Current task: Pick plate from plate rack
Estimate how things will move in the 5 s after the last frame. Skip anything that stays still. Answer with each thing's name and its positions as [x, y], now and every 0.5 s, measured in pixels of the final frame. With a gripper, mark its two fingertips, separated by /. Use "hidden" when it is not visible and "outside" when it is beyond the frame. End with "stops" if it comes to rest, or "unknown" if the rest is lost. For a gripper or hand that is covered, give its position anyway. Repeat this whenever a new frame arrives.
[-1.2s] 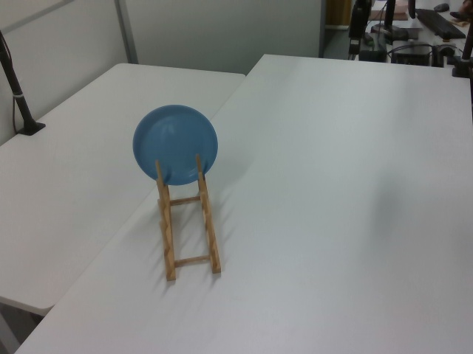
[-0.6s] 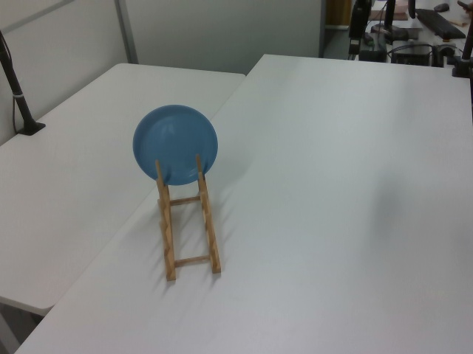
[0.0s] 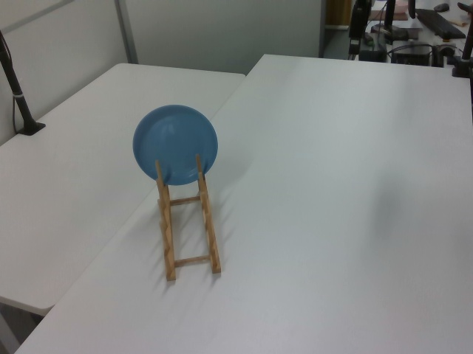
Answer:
blue plate: [175, 145] [175, 145] [175, 145] [175, 145] [175, 145] [175, 145] [175, 145] [175, 145] [171, 144] [162, 138] [160, 126]
gripper: [359, 38]/[353, 54] [359, 38]/[354, 54] [359, 43]/[358, 58] [304, 45]/[296, 60] [252, 63]/[236, 75] [223, 78]/[202, 90] [211, 92]/[191, 108] [205, 103]/[187, 117] [195, 113]/[187, 120] [192, 114]/[190, 116] [190, 105]/[188, 107]

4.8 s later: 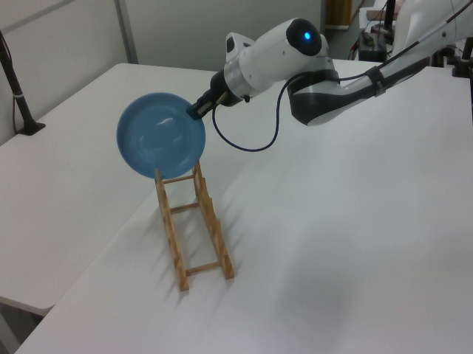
blue plate: [161, 136] [160, 107] [185, 80] [263, 86] [333, 98] [353, 123] [353, 150] [349, 157] [349, 163] stops
gripper: [191, 112]/[189, 114] [191, 86]/[189, 88] [215, 60]/[214, 61] [274, 59]/[273, 60] [335, 71]/[335, 72] [349, 98]/[350, 99] [351, 124]/[351, 125] [346, 131]/[347, 133] [345, 116]/[348, 127] [358, 65]/[348, 72] [360, 42]/[344, 46]

